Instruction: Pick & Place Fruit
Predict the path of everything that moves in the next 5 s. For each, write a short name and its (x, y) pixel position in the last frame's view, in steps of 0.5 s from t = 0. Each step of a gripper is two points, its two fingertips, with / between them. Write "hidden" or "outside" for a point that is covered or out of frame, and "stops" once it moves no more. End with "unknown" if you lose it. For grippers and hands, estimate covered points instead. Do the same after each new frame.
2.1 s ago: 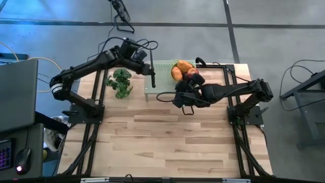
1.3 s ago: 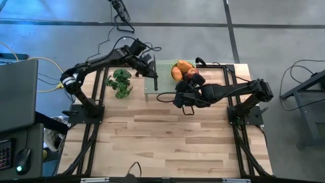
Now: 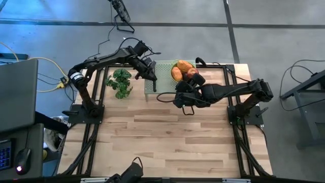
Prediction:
robot's left gripper: (155, 80)/(156, 80) (156, 80)/(157, 79) (156, 80)/(157, 80) (156, 80)/(157, 79) (156, 80)/(157, 79) (155, 80)/(158, 79) (157, 76)/(158, 75) (157, 73)/(157, 73) (152, 83)/(152, 83) (150, 85)/(150, 85) (151, 89)/(151, 89)
robot's right gripper: (179, 87)/(184, 81) (179, 87)/(184, 81) (179, 87)/(184, 82) (179, 87)/(184, 82) (179, 87)/(184, 82) (179, 87)/(184, 82) (179, 88)/(184, 82) (184, 86)/(189, 80) (192, 89)/(197, 83) (192, 94)/(196, 87) (192, 94)/(196, 87)

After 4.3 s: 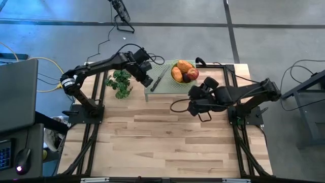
robot's left gripper: (150, 84)/(150, 84) (151, 89)/(151, 89) (153, 88)/(153, 88) (155, 90)/(155, 90) (156, 91)/(156, 91) (162, 88)/(162, 88) (169, 87)/(169, 87) (168, 89)/(168, 89) (166, 91)/(166, 91) stops

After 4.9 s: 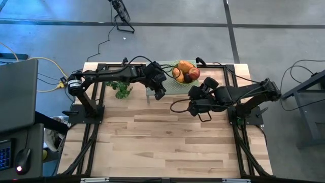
robot's left gripper: (166, 91)/(166, 91) (167, 86)/(167, 86) (155, 83)/(155, 83) (143, 90)/(143, 90) (131, 93)/(131, 93) (124, 96)/(124, 96) (123, 98)/(123, 98) (123, 96)/(123, 96) (128, 97)/(128, 97) stops
robot's right gripper: (192, 94)/(196, 87) (193, 94)/(197, 87) (201, 96)/(205, 90) (204, 102)/(207, 95) (198, 113)/(199, 106) (197, 108)/(197, 101) (199, 103)/(200, 97) (202, 104)/(203, 98) (204, 103)/(205, 96) (205, 103)/(206, 97) (205, 105)/(205, 99)

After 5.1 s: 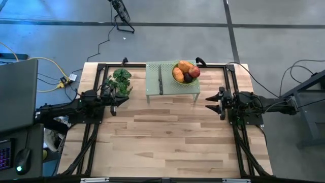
robot's right gripper: (205, 105)/(205, 99) (205, 109)/(204, 103) (203, 112)/(202, 106) (203, 112)/(201, 106) (202, 108)/(202, 102) (202, 105)/(202, 99) stops

